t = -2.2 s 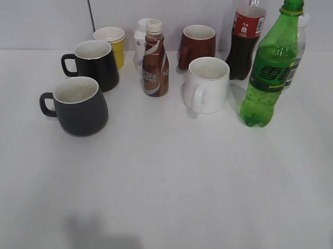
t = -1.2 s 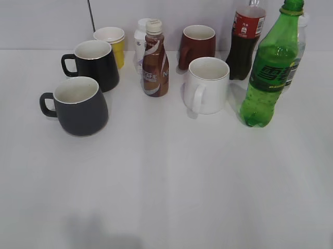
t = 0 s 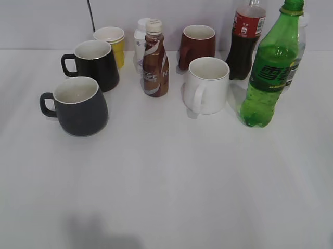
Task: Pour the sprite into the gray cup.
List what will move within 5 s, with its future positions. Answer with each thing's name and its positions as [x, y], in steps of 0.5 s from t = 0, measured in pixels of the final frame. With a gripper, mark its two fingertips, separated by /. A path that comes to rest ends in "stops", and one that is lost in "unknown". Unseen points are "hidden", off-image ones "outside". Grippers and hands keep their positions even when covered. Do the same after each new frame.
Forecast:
gray mug: [78, 106] [78, 106] [78, 106] [78, 106] [79, 107] [79, 99] [75, 82] [71, 75] [70, 74] [69, 76] [113, 109]
green Sprite bottle: [271, 66] [271, 66] [271, 66] [271, 66] [271, 66] [271, 66] [271, 66] [271, 66] [271, 66] [270, 66] [245, 56]
robot's left gripper: outside outside [19, 123]/[37, 126] [29, 107]/[47, 110] [52, 94]/[58, 96] [58, 87]/[60, 87] [50, 61]/[52, 62] [46, 55]/[49, 56] [48, 56]/[50, 57] [47, 52]/[49, 54] [94, 78]/[96, 80]
robot's right gripper: outside outside outside outside outside outside outside [301, 90]/[331, 87] [275, 89]/[313, 82] [251, 72]/[274, 70] [230, 72]/[249, 55]

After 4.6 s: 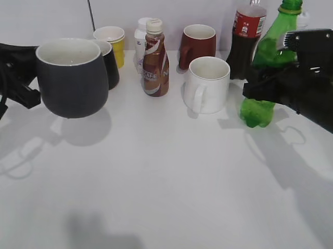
gray mug: [69, 77] [124, 117] [140, 135] [140, 137] [140, 139] [140, 141] [141, 142] [141, 143] [141, 142] [115, 101] [84, 79]
green Sprite bottle: [270, 65] [239, 54] [219, 63] [216, 59] [213, 55] [211, 52] [211, 51] [212, 52] [217, 60] [228, 53] [254, 44]
robot's left gripper: [48, 54]/[50, 55] [105, 85]/[107, 87] [123, 96]/[125, 98] [126, 100]/[127, 102] [126, 100]/[128, 102] [126, 100]/[128, 102] [126, 101]/[128, 104] [127, 101]/[128, 104] [126, 101]/[127, 103] [106, 80]/[108, 82] [43, 55]/[45, 56]
robot's right gripper: [251, 72]/[272, 69] [224, 72]/[241, 51] [209, 73]/[214, 43] [210, 62]/[211, 32] [209, 52]/[209, 21] [210, 51]/[207, 21] [210, 51]/[207, 21] [210, 50]/[207, 20] [210, 62]/[211, 32] [208, 66]/[228, 47] [227, 55]/[250, 44]

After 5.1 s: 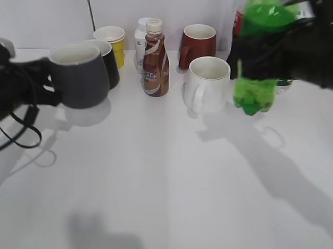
gray mug: [78, 76] [84, 96] [86, 102] [87, 107] [88, 107] [86, 108] stops
green Sprite bottle: [262, 43] [279, 41] [279, 43] [279, 45] [281, 44] [299, 54] [306, 66] [292, 70] [283, 73] stops
robot's left gripper: [47, 64]/[49, 65] [59, 90]/[61, 91] [60, 94]/[62, 94] [60, 99]/[66, 101] [52, 108]/[64, 112] [42, 108]/[54, 112] [24, 80]/[38, 85] [16, 71]/[31, 75] outside/[10, 65] outside outside
robot's right gripper: [240, 45]/[264, 37] [254, 42]/[279, 35] [253, 44]/[278, 38] [253, 44]/[278, 38] [253, 44]/[278, 37] [290, 50]/[315, 47] [279, 69]/[301, 67] [265, 79]/[288, 76] [264, 68]/[295, 62] outside outside

